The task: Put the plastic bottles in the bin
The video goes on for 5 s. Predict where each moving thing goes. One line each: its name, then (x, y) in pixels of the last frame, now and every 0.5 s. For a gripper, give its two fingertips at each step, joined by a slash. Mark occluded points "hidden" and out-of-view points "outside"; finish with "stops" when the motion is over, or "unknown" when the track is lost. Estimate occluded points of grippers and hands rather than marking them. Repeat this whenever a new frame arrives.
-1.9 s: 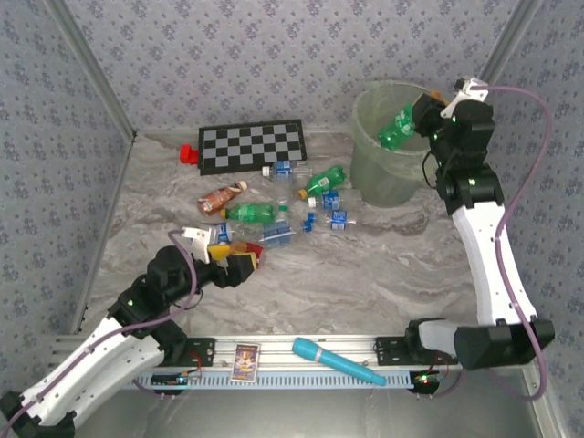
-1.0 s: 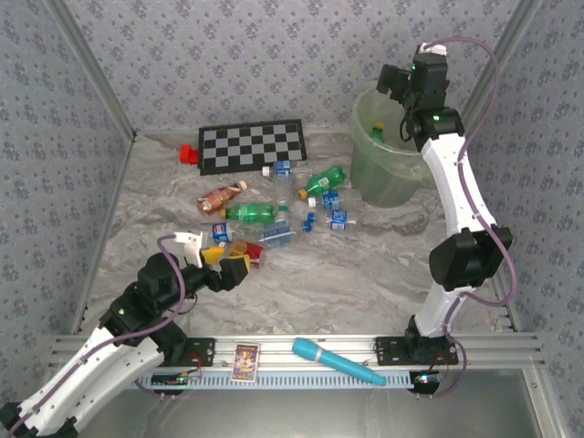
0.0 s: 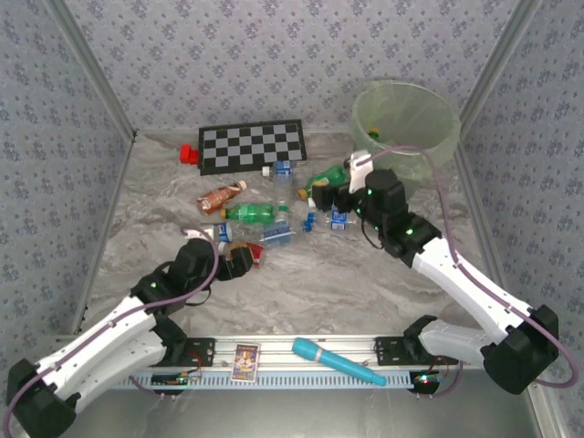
amber bottle with red label: (238, 251) (239, 252) (239, 252) (239, 253) (238, 254) (243, 257) (241, 254) (239, 251) (238, 249) (240, 252) (257, 237)
robot's left gripper: (218, 259)/(247, 253) (218, 267)/(244, 254) (227, 260)/(251, 246) (231, 259)/(253, 243) (225, 266)/(248, 247) (238, 267)/(256, 253) (240, 259)/(254, 249) (237, 248)/(253, 249) (237, 253)/(252, 257) (238, 254)/(253, 259) (236, 253)/(258, 261)
robot's right gripper: (317, 183)/(350, 173) (308, 224)/(336, 209) (312, 227)/(340, 212) (313, 226)/(340, 211) (313, 226)/(340, 212) (313, 226)/(340, 212) (313, 226)/(341, 212) (303, 205)/(324, 197) (247, 206)/(258, 201) (231, 229)/(243, 224) (232, 227)/(238, 225)

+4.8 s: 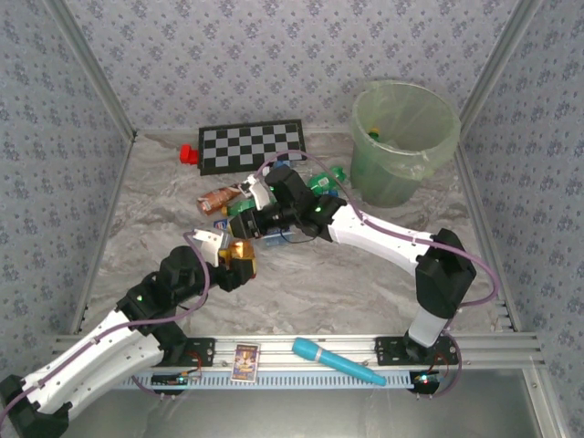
amber bottle with red label: (241, 253) (280, 214) (336, 170) (397, 126) hidden hidden hidden hidden hidden hidden hidden
clear bottle with dark blue label: (222, 230) (222, 230) (222, 230) (222, 230) (222, 230) (222, 230) (222, 230) (223, 231) (225, 235) (228, 243) (231, 251)
robot's left gripper: (239, 254)/(253, 259) (231, 250)/(257, 258) (228, 251)/(254, 256) (227, 252)/(252, 256) (224, 252)/(250, 256) (220, 253)/(246, 254) (209, 252)/(238, 243) (202, 241)/(233, 229) (191, 221)/(218, 207) (204, 234)/(229, 220) (208, 245)/(234, 233)
robot's right gripper: (230, 229)/(236, 227) (264, 200)/(270, 199) (383, 118)/(392, 120) (435, 84)/(445, 88) (418, 85)/(453, 96) (371, 107)/(408, 115) (309, 195)/(340, 186) (317, 216)/(347, 206) (317, 214)/(346, 204) (317, 215)/(346, 206) (314, 219)/(343, 209)

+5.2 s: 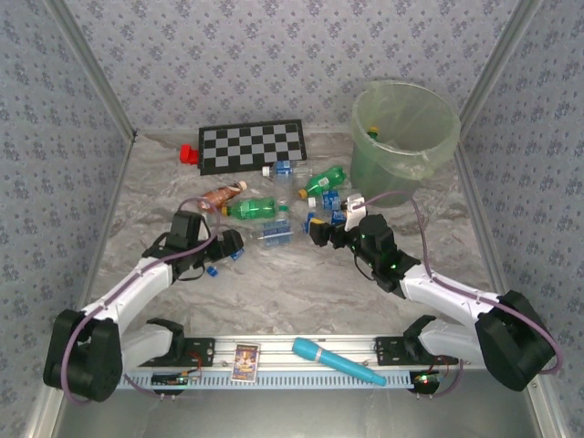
clear bottle with dark blue label: (233, 252) (228, 251) hidden hidden hidden hidden (231, 229) (239, 227) (239, 230) (245, 232) (249, 232)
robot's left gripper: (212, 253)/(238, 242) (220, 269)/(245, 263) (219, 271)/(245, 265) (211, 264)/(240, 255) (217, 269)/(241, 261) (222, 264)/(231, 261) (226, 256)/(233, 255) (234, 252)/(240, 253) (233, 257)/(239, 258) stops
robot's right gripper: (313, 219)/(342, 210) (313, 220)/(342, 211) (313, 220)/(342, 211) (313, 220)/(342, 211) (313, 220)/(342, 211) (313, 220)/(342, 211) (302, 207)/(330, 199) (247, 207)/(267, 199) (233, 211)/(250, 207) (241, 213)/(262, 211) (246, 212)/(269, 213)

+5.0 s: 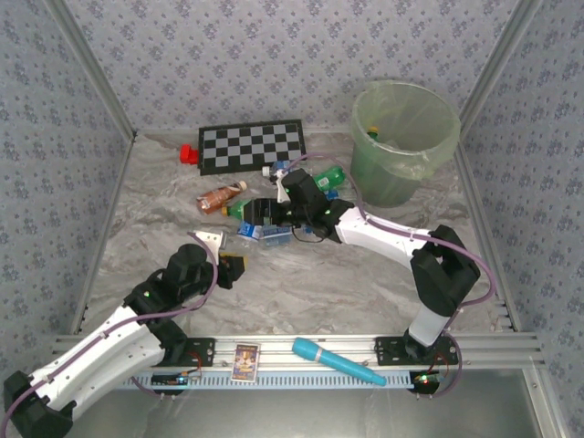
clear bottle with dark blue label: (249, 232) (246, 231) (253, 222) (331, 170) (407, 108) (413, 83) (406, 109) (399, 134) (398, 140) stops
robot's left gripper: (236, 257)/(242, 258) (237, 256)/(243, 257) (227, 252)/(252, 257) (222, 250)/(250, 254) (221, 250)/(249, 253) (216, 253)/(242, 256) (215, 256)/(241, 258) (214, 257)/(240, 259) (208, 259)/(235, 258) (215, 258)/(245, 255) (230, 237)/(260, 235)
robot's right gripper: (247, 212)/(269, 213) (237, 217)/(252, 217) (244, 207)/(258, 206) (328, 150)/(345, 152) (409, 91)/(431, 98) (417, 70)/(439, 75) (401, 75)/(438, 80) (383, 78)/(422, 82) (351, 121)/(389, 124) (328, 198)/(360, 195) (329, 213)/(359, 209)

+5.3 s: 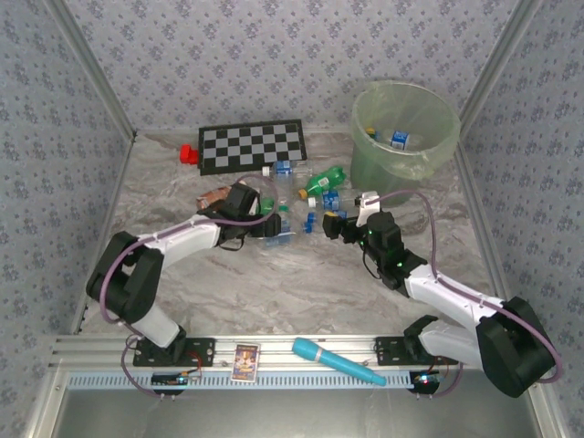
clear bottle with pale blue label: (282, 233) (286, 235) (293, 240) (293, 236) (285, 237) (278, 238) (270, 239) (275, 238) (337, 169) (371, 136) (404, 103)
robot's left gripper: (246, 224)/(274, 224) (263, 234)/(286, 236) (273, 245)/(293, 253) (276, 247)/(290, 254) (269, 245)/(284, 250) (263, 250)/(277, 256) (259, 251)/(273, 257) (241, 247)/(269, 258) (229, 249)/(258, 258) (229, 251)/(257, 259) (224, 252)/(251, 259)
robot's right gripper: (329, 213)/(359, 208) (330, 212)/(360, 208) (335, 209)/(364, 208) (335, 209)/(362, 210) (310, 209)/(326, 209) (278, 207)/(288, 208) (271, 208)/(276, 208) (276, 205)/(282, 205) (350, 137)/(358, 138) (428, 81)/(438, 86) (434, 55)/(444, 59)

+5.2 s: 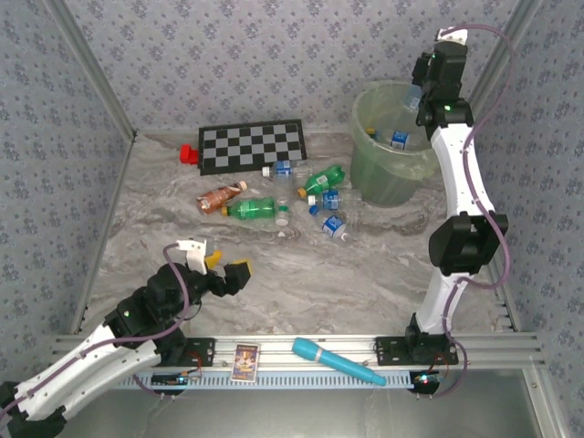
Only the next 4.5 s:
clear bottle with pale blue label: (418, 89) (408, 123) (404, 136) stops
clear bottle with dark blue label: (332, 225) (332, 225) (332, 225) (332, 225) (332, 225) (332, 225) (332, 225) (332, 226) (328, 227) (319, 212)
robot's left gripper: (221, 254)/(248, 260) (220, 255)/(247, 262) (217, 256)/(244, 262) (216, 260)/(243, 265) (223, 261)/(253, 264) (233, 255)/(263, 257) (229, 252)/(259, 254) (221, 255)/(251, 256) (216, 256)/(245, 257) (215, 257)/(245, 257)
robot's right gripper: (433, 57)/(444, 59) (412, 69)/(450, 73) (395, 70)/(433, 73) (367, 102)/(404, 105) (326, 166)/(361, 162) (321, 214)/(350, 206) (314, 217)/(337, 207) (315, 231)/(335, 215) (318, 235)/(332, 222) (307, 220)/(321, 209)

